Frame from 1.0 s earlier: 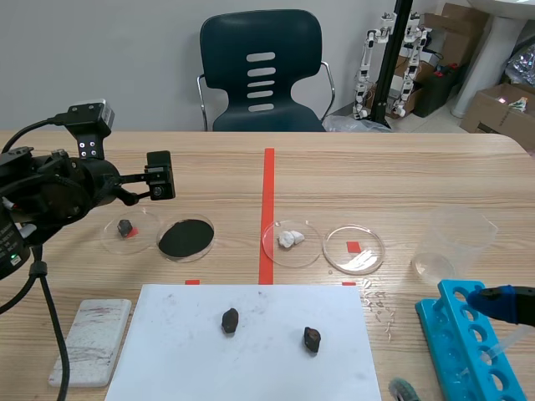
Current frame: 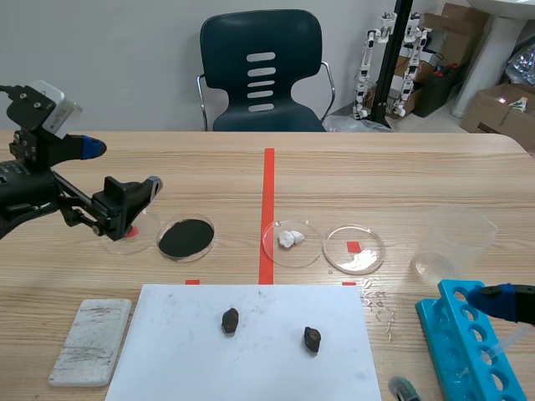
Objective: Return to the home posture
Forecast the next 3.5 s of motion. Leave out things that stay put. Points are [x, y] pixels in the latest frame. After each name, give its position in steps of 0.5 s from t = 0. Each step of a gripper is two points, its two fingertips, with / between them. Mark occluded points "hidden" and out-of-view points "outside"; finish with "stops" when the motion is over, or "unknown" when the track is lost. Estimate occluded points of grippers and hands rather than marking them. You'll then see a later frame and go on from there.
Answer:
robot's left gripper: [107, 153]/[156, 184] [114, 200]/[160, 260] [78, 251]/[124, 336] [48, 275]/[98, 358] stops

